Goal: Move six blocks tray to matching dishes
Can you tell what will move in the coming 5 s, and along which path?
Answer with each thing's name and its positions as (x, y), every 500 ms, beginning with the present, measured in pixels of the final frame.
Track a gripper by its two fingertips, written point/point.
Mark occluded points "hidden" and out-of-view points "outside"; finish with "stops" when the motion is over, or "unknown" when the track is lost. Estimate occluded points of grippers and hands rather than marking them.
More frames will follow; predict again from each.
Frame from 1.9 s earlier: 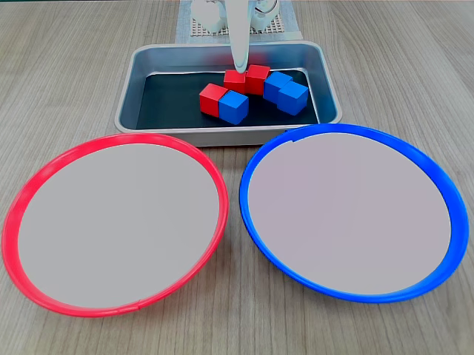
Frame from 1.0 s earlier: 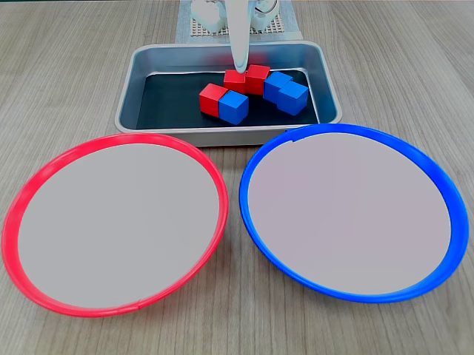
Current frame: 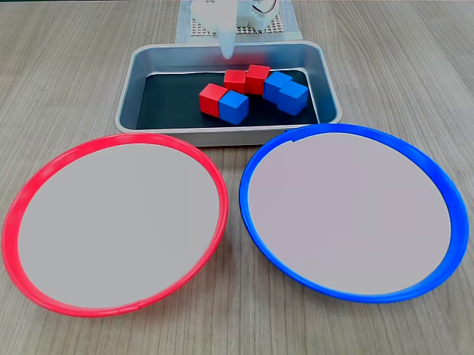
red block: (235, 83) (236, 81) (201, 63) (125, 172) (134, 232) (138, 255) (138, 255) (138, 255) (125, 265) stops
red block: (213, 100) (213, 100) (213, 100) (213, 100) (213, 100) (214, 100) (216, 86) (178, 75) (116, 234) stops
white robot gripper: (227, 58)/(228, 51) (237, 91)/(237, 70) (200, 72)/(205, 54) (121, 158)/(138, 135) (163, 95)/(174, 71) (195, 92)/(208, 67) (209, 95)/(221, 72) (169, 84)/(185, 63) (134, 166)/(159, 143) (208, 75)/(213, 61) (223, 111)/(240, 87)

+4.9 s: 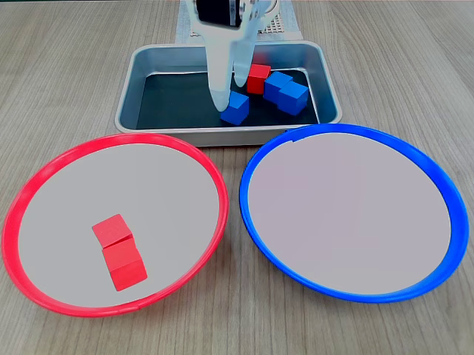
blue block: (234, 107) (237, 104) (309, 88) (343, 204) (359, 244) stops
blue block: (293, 98) (293, 98) (293, 98) (293, 98) (293, 98) (291, 99) (286, 96) (279, 81) (296, 126) (314, 170) (327, 206)
white robot gripper: (221, 111)/(240, 86) (229, 111)/(241, 89) (305, 92)/(307, 75) (334, 148)/(324, 127) (269, 88)/(283, 83) (260, 89)/(285, 78) (267, 103)/(295, 83) (262, 80)/(287, 64) stops

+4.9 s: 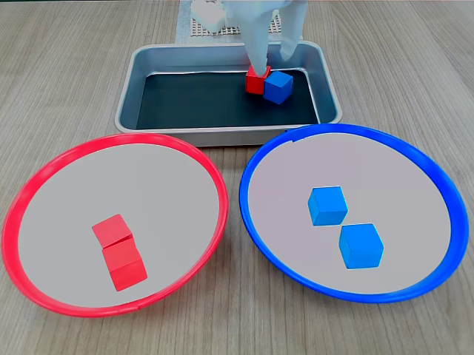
red block: (258, 79) (258, 79) (258, 79) (258, 79) (258, 79) (258, 79) (258, 79) (258, 79) (254, 72) (219, 74) (100, 126)
blue block: (278, 87) (277, 88) (303, 104) (346, 131) (389, 158) (367, 214) stops
white robot gripper: (260, 75)/(286, 60) (257, 89)/(283, 69) (281, 107)/(313, 94) (323, 129)/(364, 129) (364, 150)/(416, 163) (311, 123)/(327, 123) (250, 64)/(257, 55) (244, 76)/(253, 54) (246, 78)/(255, 54) (210, 81)/(222, 62) (90, 116)/(113, 102)

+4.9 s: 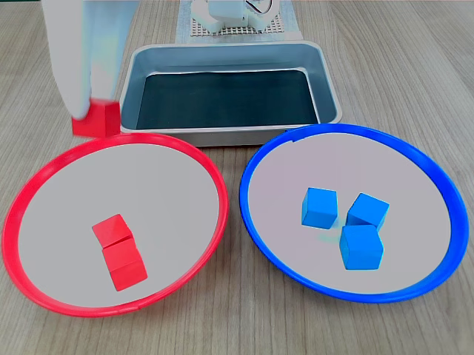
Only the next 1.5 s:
red block: (96, 118) (115, 158) (134, 197) (153, 237)
white robot gripper: (79, 119)/(104, 105) (134, 103)/(150, 92) (188, 87)/(197, 79) (243, 71)/(243, 67)

